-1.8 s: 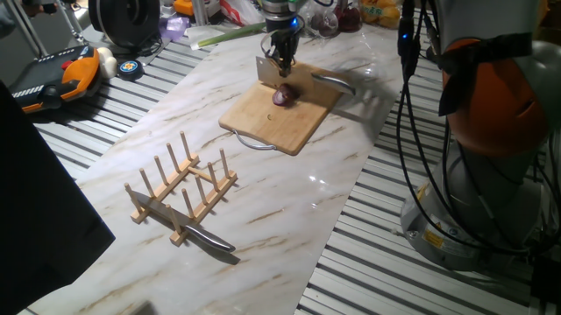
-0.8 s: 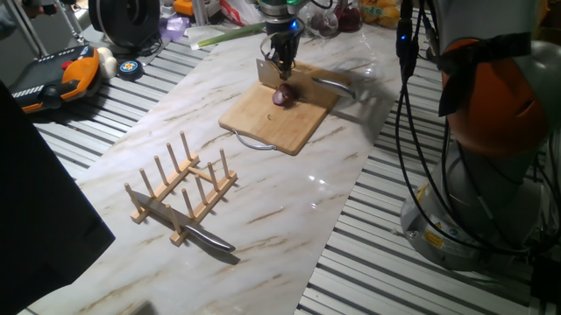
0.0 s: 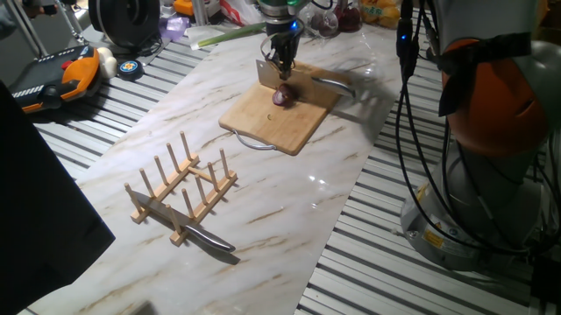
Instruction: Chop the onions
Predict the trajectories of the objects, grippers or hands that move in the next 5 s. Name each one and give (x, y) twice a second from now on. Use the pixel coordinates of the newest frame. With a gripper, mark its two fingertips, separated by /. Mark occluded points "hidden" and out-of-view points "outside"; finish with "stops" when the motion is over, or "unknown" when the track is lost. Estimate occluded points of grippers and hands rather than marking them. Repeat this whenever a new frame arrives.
steel cleaver: (299, 81) (299, 82) (300, 83) (300, 83) (300, 84) (300, 83) (298, 82) (297, 81) (299, 73) (300, 69) (300, 68)
gripper: (287, 77)/(288, 76) (288, 79)/(289, 78) (288, 80)/(288, 79) (288, 80)/(289, 79) (288, 80)/(289, 80) (289, 81)/(290, 80) (287, 77)/(288, 77) (285, 78)/(286, 77) (288, 69)/(288, 69) stops

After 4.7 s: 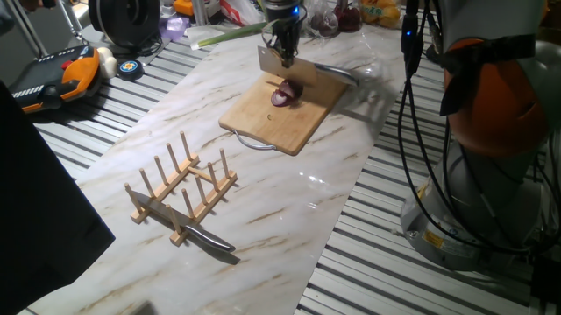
steel cleaver: (301, 67) (300, 68) (300, 69) (300, 70) (300, 72) (301, 74) (301, 75) (301, 77) stops
gripper: (289, 64)/(290, 64) (290, 65)/(290, 65) (289, 65)/(290, 65) (289, 67)/(290, 66) (289, 70)/(290, 69) (289, 70)/(290, 70) (289, 72)/(290, 71) (290, 73)/(291, 73) stops

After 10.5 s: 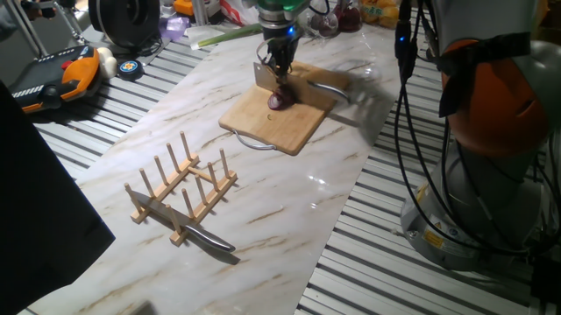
steel cleaver: (295, 83) (296, 81) (296, 81) (295, 83) (295, 81) (297, 74) (298, 67) stops
gripper: (284, 82)/(284, 81) (284, 81)/(285, 80) (284, 78)/(285, 77) (282, 80)/(283, 79) (280, 82)/(281, 82) (282, 76)/(282, 76) (285, 69)/(286, 68) (289, 62)/(289, 61) (289, 63)/(290, 62) stops

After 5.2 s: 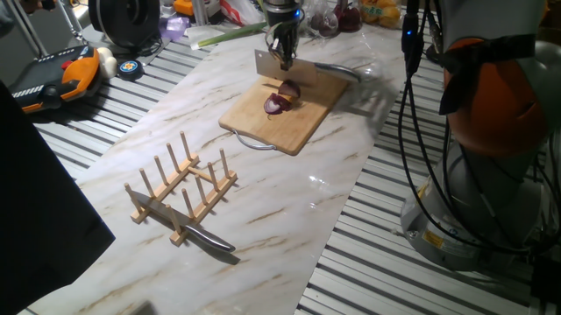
steel cleaver: (299, 66) (299, 68) (299, 69) (299, 70) (299, 73) (300, 75) (301, 77) stops
gripper: (288, 68)/(288, 67) (288, 69)/(288, 68) (288, 71)/(288, 70) (288, 71)/(289, 71) (288, 73)/(289, 73) (289, 76)/(290, 75) stops

